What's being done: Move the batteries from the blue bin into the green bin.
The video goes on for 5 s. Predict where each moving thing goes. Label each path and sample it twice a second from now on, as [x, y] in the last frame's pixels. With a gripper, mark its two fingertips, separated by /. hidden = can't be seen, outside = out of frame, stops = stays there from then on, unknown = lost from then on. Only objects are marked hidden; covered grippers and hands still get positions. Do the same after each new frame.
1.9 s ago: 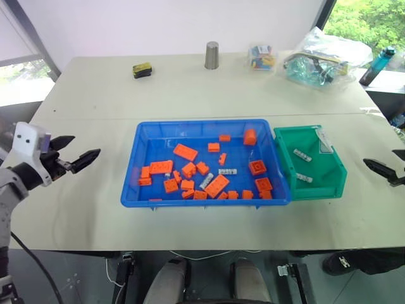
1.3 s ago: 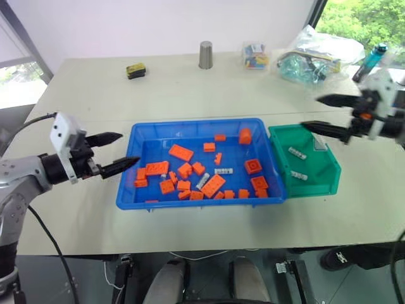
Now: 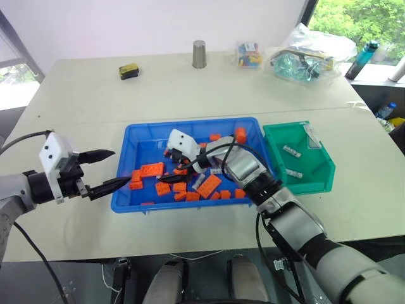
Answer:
white battery: [159, 177] [159, 177] [159, 175] [156, 177] [156, 176] [154, 175] [156, 174] [173, 161] [177, 156] [178, 153] [178, 152]
long flat orange brick: [152, 170] [153, 167] [158, 141] [159, 145] [160, 145] [160, 145] [161, 145] [159, 143] stops
left gripper: [115, 153]/[132, 178] [115, 150]/[132, 175] [118, 146]/[135, 171] [120, 153]/[137, 177] [120, 151]/[135, 177] [120, 149]/[135, 176] [120, 146]/[135, 172] [121, 145]/[137, 172] [124, 142]/[140, 168] [125, 139]/[141, 166] [127, 139]/[142, 165]
right gripper: [165, 155]/[157, 179] [165, 160]/[158, 173] [170, 138]/[161, 148] [164, 133]/[153, 153] [155, 163]/[149, 187] [149, 164]/[143, 187] [150, 168]/[147, 181] [167, 151]/[163, 169] [170, 150]/[164, 167] [174, 148]/[170, 164] [173, 146]/[170, 160]

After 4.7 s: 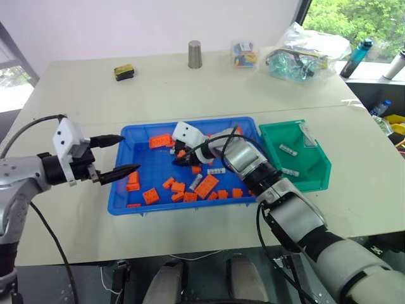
white battery: [178, 152] hidden hidden hidden [178, 152] [178, 155] [178, 158] [200, 122] [267, 129] [295, 159] [299, 164]
long flat orange brick: [161, 141] [161, 141] [161, 141] [159, 144] [157, 148] [157, 149] [158, 149] [162, 148] [164, 147] [165, 146] [167, 146]
left gripper: [125, 138]/[141, 165] [127, 138]/[142, 164] [127, 135]/[142, 161] [128, 135]/[144, 161] [129, 134]/[144, 160] [130, 135]/[146, 161] [133, 138]/[147, 165] [150, 141]/[162, 170] [164, 142]/[172, 172] stops
right gripper: [175, 148]/[172, 162] [170, 144]/[168, 158] [165, 139]/[163, 151] [170, 145]/[169, 154] [173, 148]/[172, 157] [174, 151]/[172, 161] [174, 155]/[173, 163] [196, 119]/[194, 124] [263, 124]/[259, 127] [305, 135]/[285, 145] [233, 131]/[225, 156]

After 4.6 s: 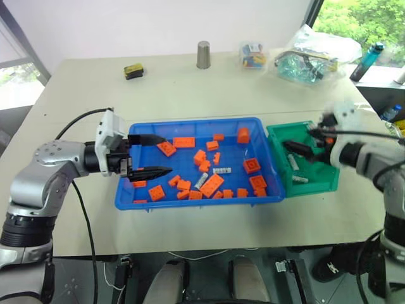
white battery: [293, 162] [301, 164] hidden hidden hidden hidden hidden hidden hidden hidden [303, 169]
white battery: [201, 181] [203, 181] [202, 181] [199, 181] [199, 181] [198, 185] [197, 184] [197, 184] [202, 136] [262, 149] [298, 156]
white battery: [222, 170] [224, 171] [222, 171] [220, 170] [220, 170] [222, 170] hidden hidden [228, 172] [230, 172] [232, 172]
left gripper: [166, 140]/[173, 170] [165, 143]/[172, 173] [157, 143]/[167, 173] [154, 141]/[165, 170] [153, 139]/[165, 168] [153, 138]/[165, 168] [153, 139]/[165, 169] [154, 140]/[166, 170] [156, 143]/[167, 172] [167, 142]/[175, 172] [172, 144]/[179, 174]
right gripper: [308, 132]/[282, 144] [214, 130]/[210, 159] [197, 151]/[207, 179] [191, 156]/[201, 182] [193, 154]/[203, 181] [194, 155]/[205, 182] [193, 167]/[201, 184] [192, 178]/[196, 187] [201, 133]/[199, 140] [269, 131]/[256, 143] [280, 136]/[267, 156]

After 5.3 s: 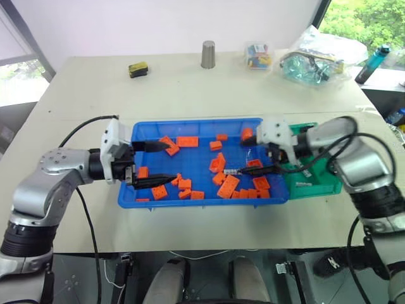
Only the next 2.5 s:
white battery: [233, 172] [233, 171] [231, 167] [230, 167] [268, 158] [304, 151]
left gripper: [170, 146]/[177, 177] [165, 145]/[174, 176] [165, 138]/[174, 169] [165, 137]/[175, 167] [163, 135]/[172, 164] [161, 134]/[169, 162]
right gripper: [240, 144]/[238, 172] [234, 149]/[235, 173] [228, 153]/[230, 175] [228, 163]/[229, 170] [269, 151]/[262, 161] [308, 138]/[292, 153]

